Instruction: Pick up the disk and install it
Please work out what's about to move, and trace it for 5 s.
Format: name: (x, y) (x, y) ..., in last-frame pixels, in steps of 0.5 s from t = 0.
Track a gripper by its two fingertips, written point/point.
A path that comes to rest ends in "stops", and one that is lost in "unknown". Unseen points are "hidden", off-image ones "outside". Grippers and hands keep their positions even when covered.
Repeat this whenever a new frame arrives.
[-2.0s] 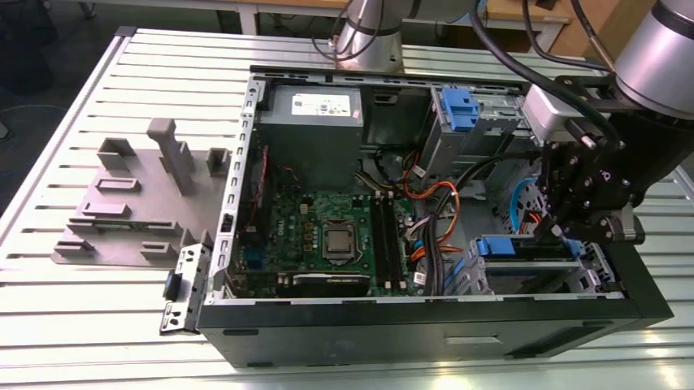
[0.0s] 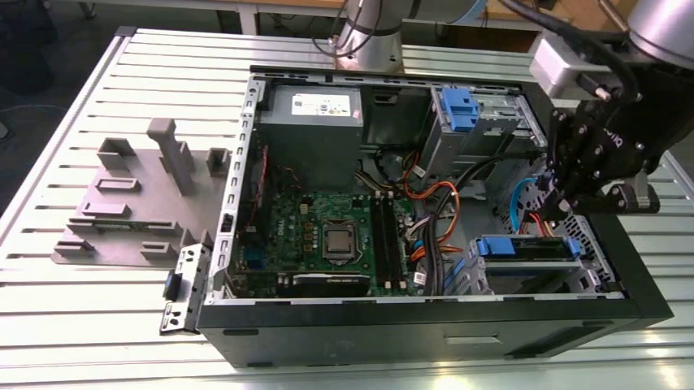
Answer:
gripper: (551, 214)/(552, 215) (552, 203)/(553, 203) (550, 194)/(550, 195) (550, 186)/(550, 186) (547, 177)/(547, 177) (545, 174)/(545, 174) (543, 174)/(547, 180) (540, 172)/(548, 185) stops

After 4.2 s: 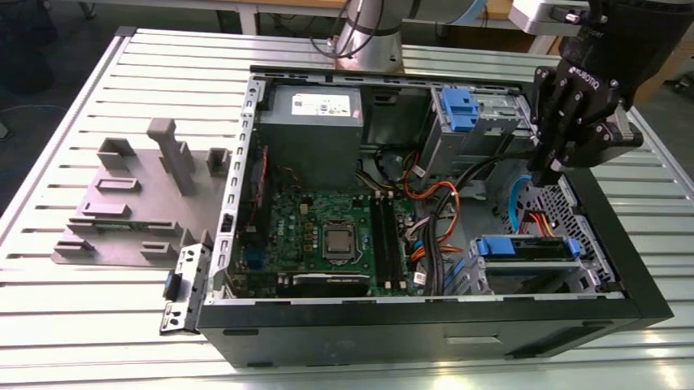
gripper: (536, 170)/(545, 183) (536, 170)/(545, 182) (537, 169)/(546, 181) (537, 167)/(545, 180) (537, 166)/(546, 179) (537, 165)/(546, 178) (536, 164)/(544, 176) (536, 168)/(545, 180) (535, 173)/(544, 184) (534, 177)/(542, 188) (535, 185)/(538, 189)

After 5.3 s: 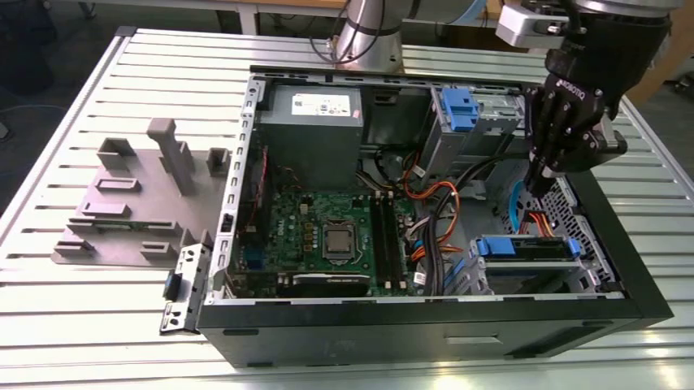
gripper: (534, 186)/(537, 190) (535, 188)/(537, 191) (536, 194)/(539, 198) (535, 200)/(538, 204) (533, 203)/(536, 207) (532, 205)/(535, 209) (532, 208)/(535, 212) (531, 209)/(534, 213) (530, 212)/(533, 216) (529, 214)/(532, 219) (530, 219)/(532, 223)

